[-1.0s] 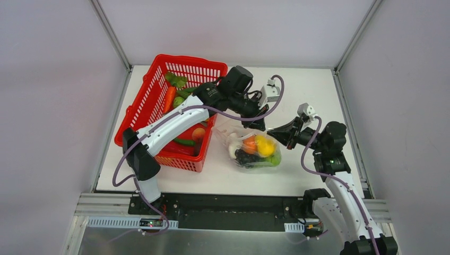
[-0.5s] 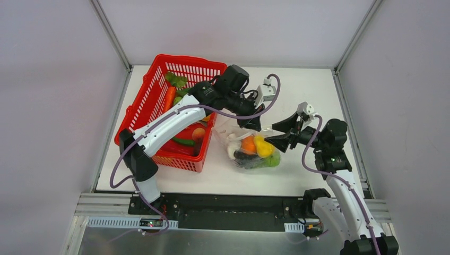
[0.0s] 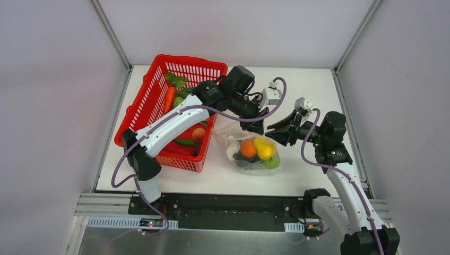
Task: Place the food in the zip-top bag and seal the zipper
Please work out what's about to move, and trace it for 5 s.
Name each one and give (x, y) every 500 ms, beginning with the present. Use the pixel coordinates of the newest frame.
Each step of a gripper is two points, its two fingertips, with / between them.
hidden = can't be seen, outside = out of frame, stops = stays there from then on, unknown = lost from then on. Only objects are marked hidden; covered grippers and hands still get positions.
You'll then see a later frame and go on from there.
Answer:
clear zip-top bag filled with food: (251, 149) (251, 148) (252, 148) (250, 148) (251, 149) (251, 149) (252, 149) (254, 148) (256, 147) (258, 147) (261, 148)
robot's left gripper: (265, 132)/(265, 132) (263, 130)/(263, 130) (251, 128)/(251, 129) (252, 129)/(252, 129) (258, 131)/(258, 132) (259, 134)/(259, 134) (259, 133)/(259, 134) (248, 132)/(248, 132) (248, 132)/(248, 133) (252, 133)/(252, 133) (246, 133)/(246, 133)
robot's right gripper: (265, 133)/(267, 127) (268, 128)/(268, 128) (275, 124)/(275, 124) (270, 128)/(280, 117) (269, 134)/(274, 120) (265, 135)/(267, 127) (266, 132)/(266, 132) (273, 127)/(273, 127) (266, 134)/(274, 121) (263, 134)/(265, 127) (267, 131)/(267, 131)

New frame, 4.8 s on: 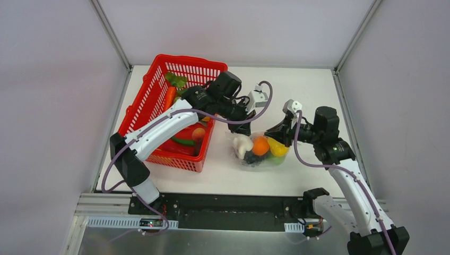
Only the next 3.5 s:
clear zip-top bag filled with food: (259, 148) (263, 147) (265, 146) (271, 131) (259, 138) (251, 143) stops
robot's left gripper: (251, 133)/(251, 133) (240, 129)/(240, 129) (236, 126)/(237, 127) (229, 108)/(239, 126) (213, 106)/(229, 123) (202, 103)/(221, 116) (166, 108)/(190, 108) (152, 115)/(176, 110)
robot's right gripper: (265, 132)/(265, 132) (269, 129)/(269, 129) (270, 128)/(270, 128) (277, 111)/(277, 111) (255, 130)/(259, 125) (256, 131)/(270, 118) (279, 112)/(297, 119) (289, 112)/(305, 122)

